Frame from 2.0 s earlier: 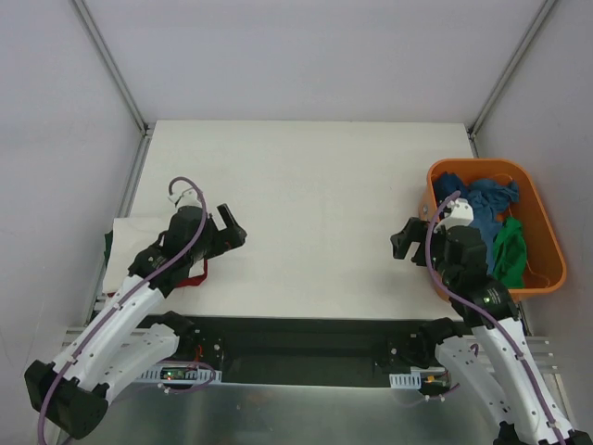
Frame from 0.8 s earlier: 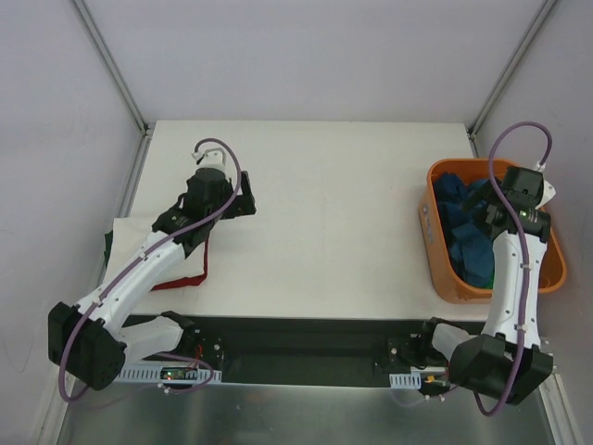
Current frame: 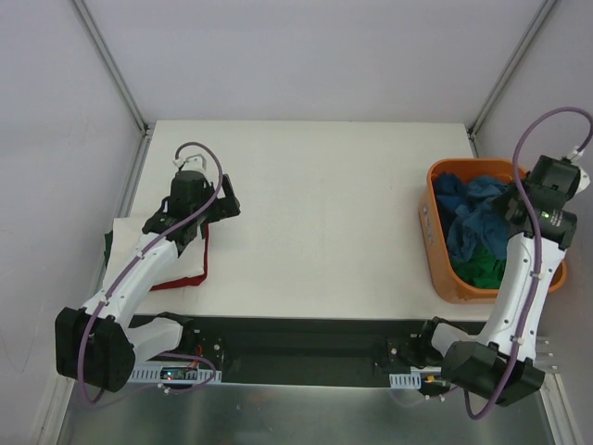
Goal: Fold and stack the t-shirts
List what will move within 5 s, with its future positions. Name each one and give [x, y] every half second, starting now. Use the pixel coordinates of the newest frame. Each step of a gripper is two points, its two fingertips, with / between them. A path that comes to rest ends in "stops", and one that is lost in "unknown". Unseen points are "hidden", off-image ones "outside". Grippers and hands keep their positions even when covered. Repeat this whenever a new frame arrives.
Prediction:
teal blue t-shirt: [482, 219] [449, 170] [331, 148] [310, 207] [301, 232] [301, 232] [301, 229] [305, 226] [316, 227] stops
robot's left gripper: [207, 209]/[238, 202] [204, 210]/[235, 203] [197, 210]/[227, 201] [187, 238]/[214, 223] [191, 251]/[219, 236] [191, 252]/[218, 236] [189, 252]/[217, 237] [197, 259]/[225, 244] [211, 257]/[238, 242] [219, 259]/[238, 249] [231, 249]/[232, 248]
robot's right gripper: [501, 207]/[501, 207] [509, 78]/[509, 78] [353, 90]/[353, 90] [334, 192]/[364, 193] [305, 277]/[332, 260] [299, 298]/[318, 286] [312, 293]/[313, 292] [369, 263]/[370, 263] [400, 257]/[400, 257] stops

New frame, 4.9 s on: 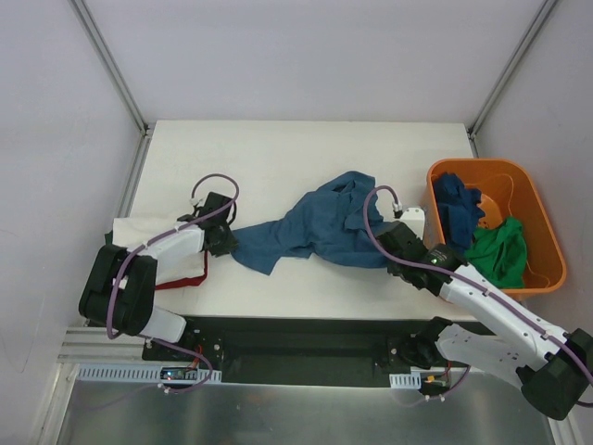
teal blue t-shirt: [317, 227] [320, 223] [300, 211] [261, 226] [275, 235] [297, 239] [302, 235] [303, 234] [302, 205] [302, 198] [302, 197]
robot's left gripper: [229, 250]/[233, 249] [225, 215]/[226, 214] [146, 132]/[146, 132] [17, 139]/[17, 139] [158, 39]/[158, 39] [209, 135]/[240, 132] [219, 189]/[249, 181] [232, 227]/[261, 219] [240, 175]/[263, 162] [248, 168]/[271, 155] [293, 215]/[321, 213]
robot's right gripper: [399, 261]/[400, 261] [405, 243]/[406, 243] [456, 184]/[457, 184] [501, 198]/[501, 198] [447, 142]/[449, 142] [370, 171]/[401, 167] [354, 223]/[384, 219] [336, 244]/[364, 239] [320, 246]/[346, 244] [318, 226]/[345, 225] [369, 257]/[401, 263]

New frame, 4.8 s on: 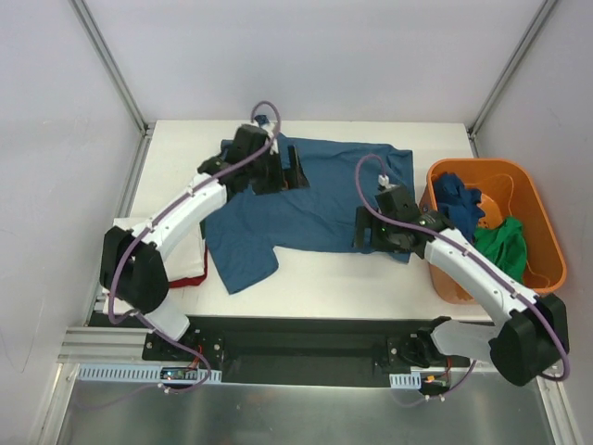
teal blue t-shirt: [302, 197] [302, 197] [301, 202] [300, 205] [300, 205] [301, 208] [302, 216] stops
robot's left gripper: [278, 189]/[307, 184] [307, 242]/[334, 241] [282, 248]/[310, 245] [277, 247]/[305, 243] [277, 247]/[305, 243] [278, 251]/[306, 247] [278, 268]/[306, 270] [267, 256]/[298, 259] [285, 253]/[314, 255] [284, 262]/[313, 264] [286, 259]/[315, 261]
robot's right gripper: [355, 245]/[386, 248] [384, 259]/[415, 268] [383, 265]/[414, 274] [373, 280]/[390, 286] [377, 283]/[377, 283] [399, 274]/[400, 274] [378, 279]/[410, 283] [359, 255]/[390, 259] [377, 199]/[406, 205] [388, 202]/[406, 207] [396, 200]/[398, 200]

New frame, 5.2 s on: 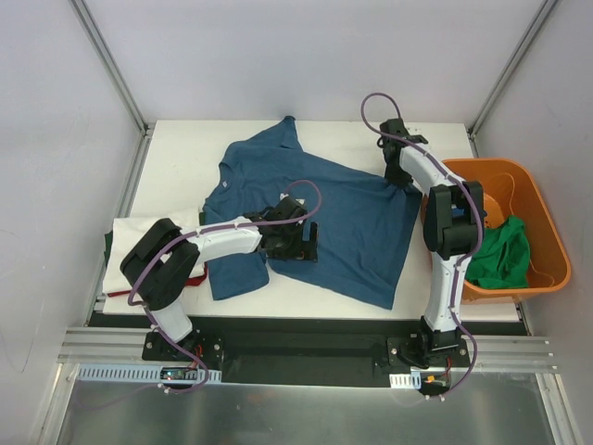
robot's left gripper: [287, 258]/[316, 259] [289, 257]/[318, 260] [283, 220]/[312, 222] [264, 209]/[291, 205] [248, 209]/[274, 203] [244, 211]/[271, 204] [246, 212]/[272, 204] [248, 211]/[274, 204] [248, 208]/[275, 200] [248, 210]/[275, 202] [245, 218]/[272, 210]
robot's right gripper: [402, 185]/[404, 185] [399, 179]/[416, 181] [374, 177]/[404, 181] [380, 217]/[405, 221] [380, 209]/[398, 212] [376, 206]/[386, 208] [389, 207]/[389, 207] [402, 211]/[402, 211] [402, 210]/[416, 211] [365, 221]/[393, 221] [362, 227]/[391, 229]

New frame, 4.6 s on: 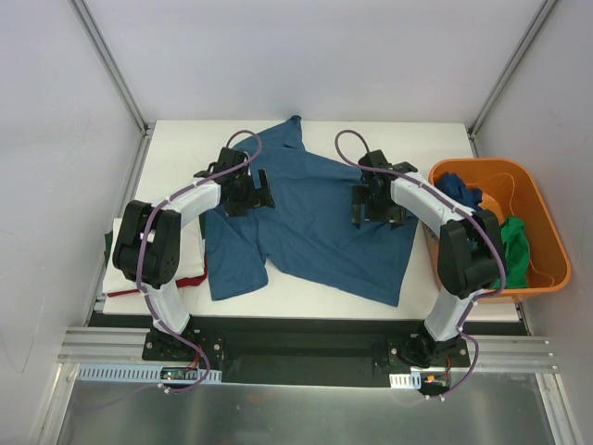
teal blue t-shirt: [305, 212] [303, 205] [302, 198] [302, 198] [302, 198] [302, 198] [311, 190] [314, 189] [317, 194] [308, 198] [308, 198]
robot's left gripper: [247, 212]/[274, 205] [245, 218]/[272, 211] [249, 203]/[275, 195] [236, 262]/[263, 255] [220, 292]/[238, 283] [231, 279]/[232, 279] [220, 207]/[221, 207] [213, 185]/[213, 185] [210, 188]/[210, 188] [199, 223]/[199, 223] [199, 225]/[199, 224]
robot's right gripper: [361, 227]/[391, 227] [364, 222]/[392, 225] [363, 193]/[390, 196] [366, 221]/[396, 225] [377, 239]/[406, 247] [382, 246]/[411, 254] [381, 254]/[410, 264] [390, 256]/[418, 273] [385, 261]/[413, 277] [387, 268]/[407, 278] [388, 269]/[396, 273]

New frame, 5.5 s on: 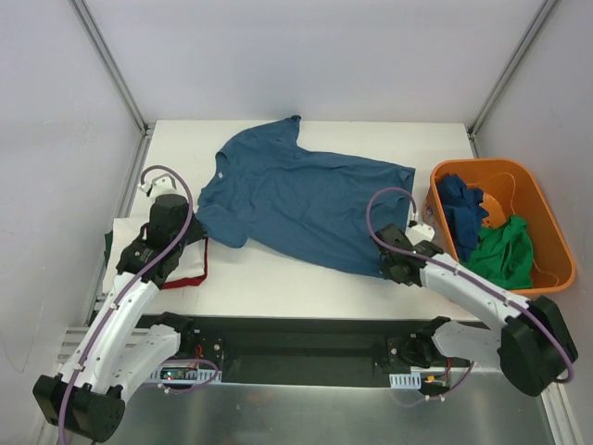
teal blue t-shirt: [308, 198] [307, 208] [309, 206] [309, 200] [309, 200] [309, 201] [309, 201] [309, 199] [309, 199] [310, 205] [311, 219]
robot's left gripper: [196, 222]/[197, 222] [193, 234]/[194, 234] [212, 200]/[213, 199] [236, 165]/[237, 165] [241, 156]/[265, 163] [236, 167]/[265, 170] [222, 203]/[250, 200] [208, 186]/[236, 180] [240, 190]/[269, 186] [239, 215]/[267, 209] [240, 262]/[269, 253]
robot's right gripper: [392, 271]/[392, 271] [397, 288]/[397, 288] [399, 266]/[399, 266] [408, 249]/[408, 249] [400, 236]/[414, 240] [364, 234]/[396, 239] [352, 253]/[382, 258] [360, 251]/[390, 258] [364, 247]/[394, 254] [369, 248]/[398, 255] [383, 257]/[414, 263]

